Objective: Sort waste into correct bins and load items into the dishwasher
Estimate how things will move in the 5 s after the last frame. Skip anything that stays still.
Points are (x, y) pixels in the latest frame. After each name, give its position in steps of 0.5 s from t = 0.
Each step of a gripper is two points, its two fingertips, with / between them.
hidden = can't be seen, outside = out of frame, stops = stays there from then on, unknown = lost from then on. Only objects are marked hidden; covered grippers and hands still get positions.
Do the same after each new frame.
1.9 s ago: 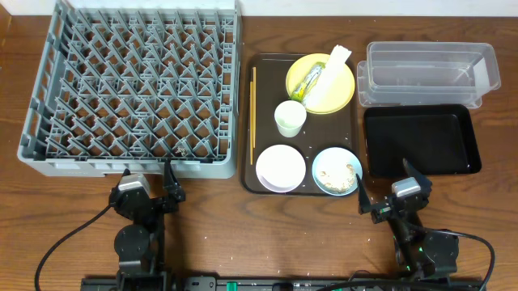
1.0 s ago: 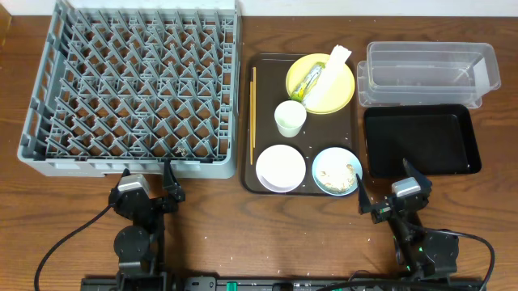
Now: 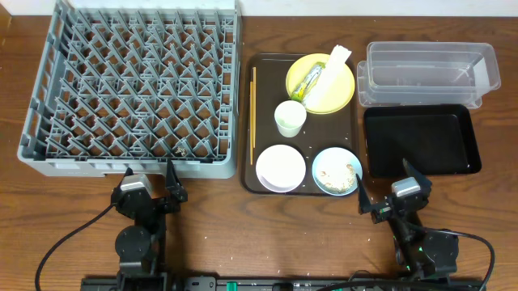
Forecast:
green and yellow snack wrapper: (308, 82) (308, 82) (308, 82) (308, 82) (308, 82) (308, 82) (308, 82) (308, 82) (315, 89) (331, 70) (404, 57)
white paper napkin: (327, 75) (327, 75) (327, 75) (327, 75) (327, 75) (327, 75) (327, 75) (327, 75) (324, 80) (335, 64) (405, 53)
robot's right gripper: (358, 175)/(402, 161) (359, 175)/(402, 161) (366, 167)/(413, 153) (377, 157)/(431, 141) (362, 104)/(411, 80) (341, 36)/(382, 27) (298, 60)/(331, 58) (302, 80)/(332, 88) (312, 89)/(325, 93) (323, 75)/(323, 75) (430, 35)/(430, 35)

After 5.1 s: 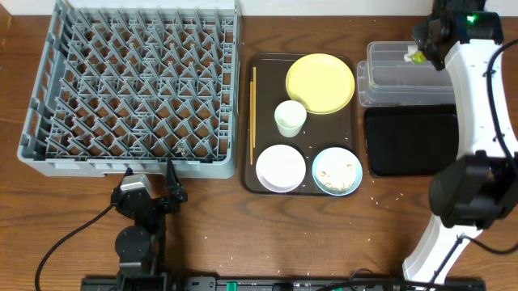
green and yellow snack wrapper: (421, 55) (409, 83) stops
white paper napkin: (422, 51) (427, 84) (428, 84) stops
light blue bowl: (337, 171) (337, 171) (337, 171) (337, 171) (337, 171) (337, 171) (338, 172) (341, 173) (342, 173) (345, 171) (379, 151)
rice and food scraps: (337, 175) (337, 175) (337, 175) (337, 175) (337, 175) (337, 175) (338, 175) (340, 175) (341, 175) (344, 174) (382, 154)
robot's right gripper: (434, 46)/(434, 46) (418, 50)/(432, 82) (393, 29)/(430, 49) (322, 123)/(352, 125) (303, 155)/(321, 158) (308, 162)/(325, 166) (310, 157)/(327, 161) (317, 163)/(327, 166) (319, 166)/(323, 167) (323, 169)/(323, 169) (358, 142)/(358, 142)

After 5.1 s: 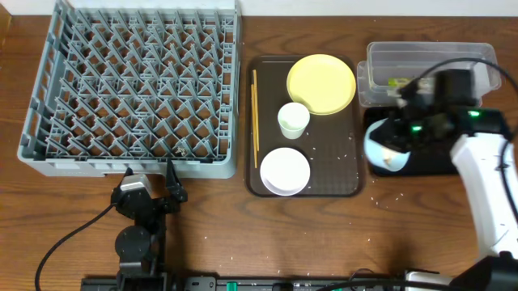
light blue bowl: (387, 145) (401, 127) (406, 121) (423, 128) (422, 130) (414, 133) (396, 137) (355, 149) (345, 161) (342, 164) (341, 164)
rice and food scraps: (392, 149) (408, 141) (406, 145) (414, 150) stops
robot's right gripper: (371, 137)/(371, 137) (404, 115)/(404, 115) (411, 114)/(411, 114) (433, 116)/(433, 116) (433, 118)/(433, 118) (435, 115)/(435, 115) (394, 128)/(394, 128) (331, 149)/(331, 149) (322, 163)/(322, 163) (314, 163)/(324, 163) (323, 132)/(332, 132)

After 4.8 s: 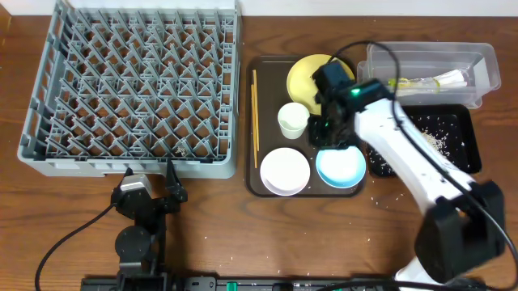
white cup: (293, 120) (293, 120) (293, 120) (293, 120) (293, 120) (292, 122) (290, 124) (312, 92) (300, 93) (283, 100) (273, 102)
robot's left gripper: (131, 168)/(170, 163) (131, 169)/(170, 163) (131, 169)/(170, 163) (131, 169)/(170, 163) (131, 169)/(170, 163) (131, 168)/(170, 163) (146, 169)/(182, 166) (174, 131)/(208, 135) (220, 130)/(230, 116) (238, 129)/(241, 114) (242, 114)/(241, 105)
robot's right gripper: (317, 143)/(326, 143) (324, 130)/(334, 130) (324, 121)/(326, 121) (308, 108)/(320, 108) (297, 115)/(312, 115) (300, 121)/(307, 121) (304, 123)/(304, 123) (324, 93)/(324, 93) (313, 91)/(313, 91) (281, 103)/(281, 103) (276, 99)/(276, 99)

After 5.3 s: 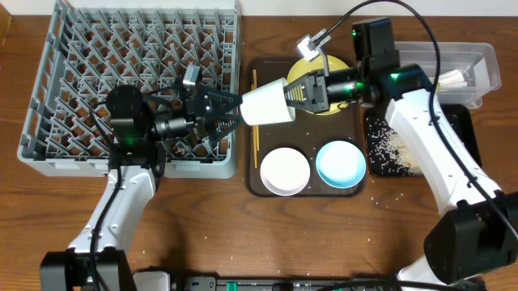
white cup: (267, 103) (253, 104) (239, 105) (243, 104) (229, 95) (211, 93) (208, 111) (208, 129) (210, 144) stops
robot's left gripper: (242, 115)/(241, 101) (242, 114)/(240, 98) (242, 116)/(241, 101) (243, 114)/(242, 101) (228, 104)/(226, 95) (206, 101)/(207, 85) (194, 118)/(210, 102) (186, 138)/(213, 133) (193, 147)/(219, 144) (194, 153)/(220, 151) (188, 152)/(221, 148)
robot's right gripper: (273, 99)/(273, 99) (248, 104)/(248, 104) (244, 103)/(244, 103) (242, 106)/(246, 105) (284, 75)/(296, 80) (303, 91)/(329, 96) (326, 101)/(362, 102) (328, 103)/(365, 103) (322, 107)/(359, 104) stops

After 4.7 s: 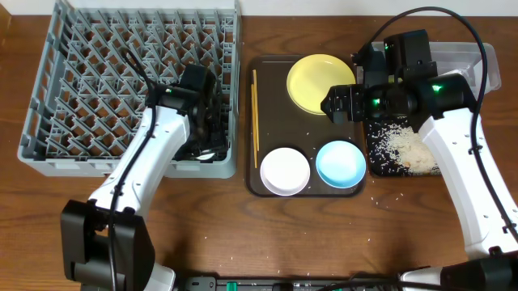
robot's left gripper: (192, 151)/(219, 148) (188, 149)/(222, 146) (202, 138)/(233, 133) (192, 127)/(226, 120) (208, 153)/(240, 149) (241, 169)/(269, 168) (249, 178)/(274, 177) (252, 173)/(277, 172) stops
robot's right gripper: (323, 106)/(360, 104) (321, 108)/(358, 105) (319, 109)/(355, 105) (297, 131)/(321, 128) (292, 149)/(320, 146) (307, 138)/(336, 138) (306, 139)/(335, 138) (306, 142)/(336, 139) stops

